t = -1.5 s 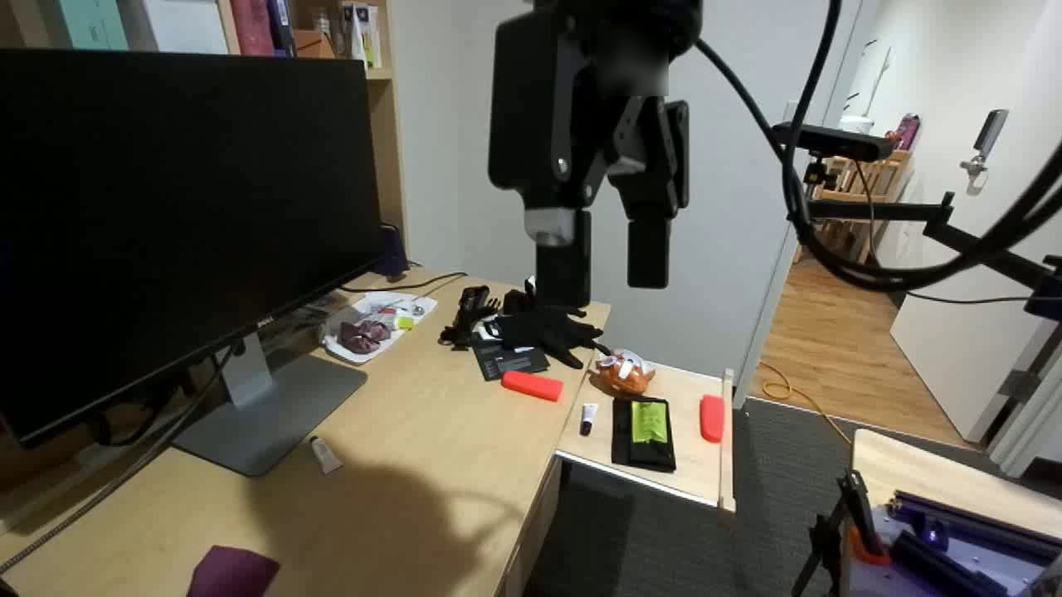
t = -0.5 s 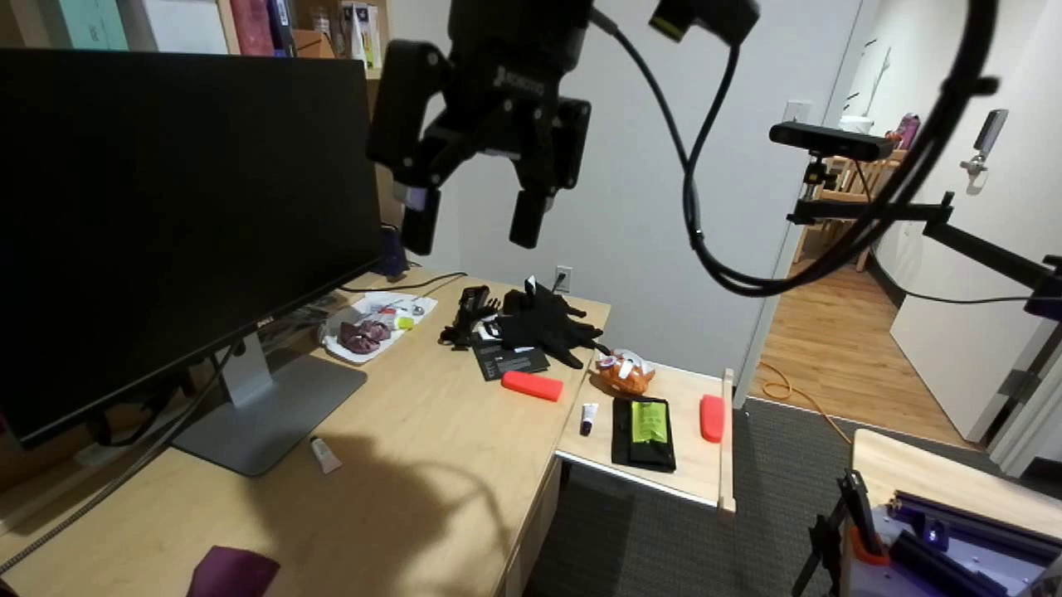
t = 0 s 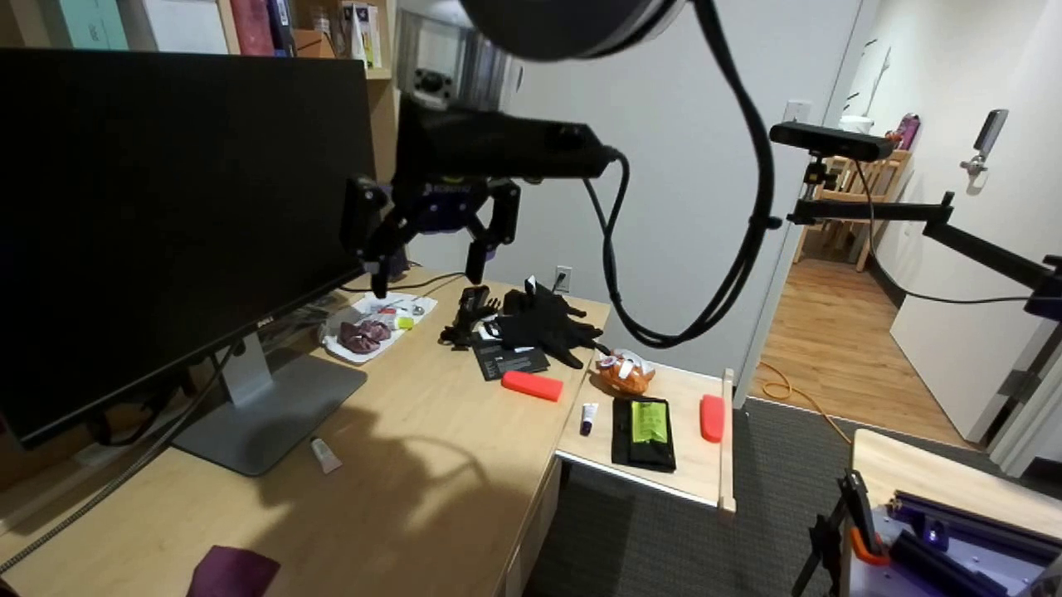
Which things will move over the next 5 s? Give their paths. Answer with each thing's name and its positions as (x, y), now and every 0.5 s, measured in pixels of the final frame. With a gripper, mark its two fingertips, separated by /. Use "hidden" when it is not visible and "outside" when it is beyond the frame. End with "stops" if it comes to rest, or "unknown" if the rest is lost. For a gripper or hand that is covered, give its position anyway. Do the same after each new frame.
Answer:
gripper: (470, 279)/(384, 291) (449, 299)/(374, 303) (437, 309)/(368, 319) (443, 330)/(376, 345) (434, 370)/(372, 396) (412, 410)/(351, 431) (399, 422)/(336, 438) (389, 425)/(326, 442) (381, 437)/(320, 454) (369, 437)/(314, 451) (349, 439)/(322, 445)

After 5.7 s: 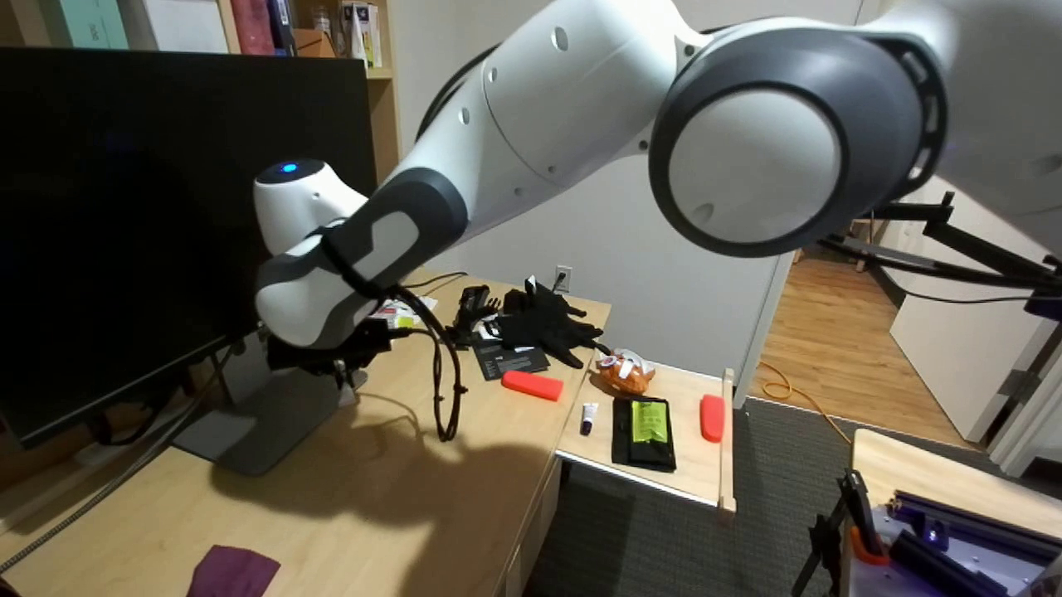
small white tube: (347, 390) (398, 328) (421, 306) (433, 315) (474, 325) (520, 322) (556, 329) (595, 345) (607, 383) (596, 408) (599, 415)
gripper: (351, 384)/(344, 385) (404, 318)/(399, 318) (435, 298)/(430, 297) (434, 309)/(428, 309) (484, 331)/(479, 331) (553, 324)/(548, 325) (569, 330)/(563, 331) (596, 343)/(591, 343) (612, 383)/(607, 383) (599, 409)/(594, 408) (607, 404)/(593, 403)

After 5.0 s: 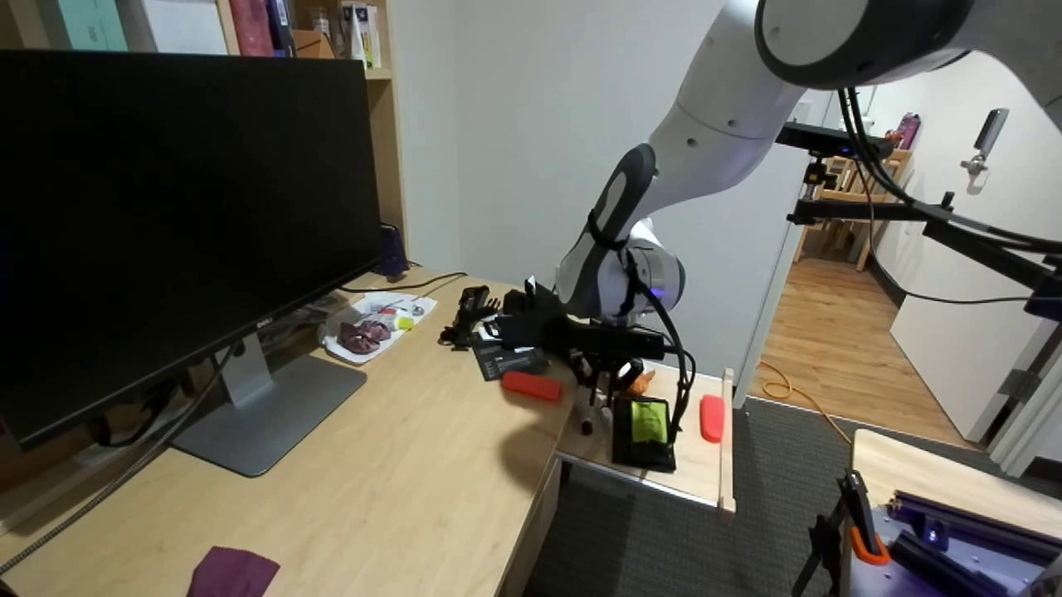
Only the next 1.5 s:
gripper: (607, 404)/(593, 403) (623, 399)/(587, 396) (618, 368)/(571, 370) (616, 373)/(576, 394)

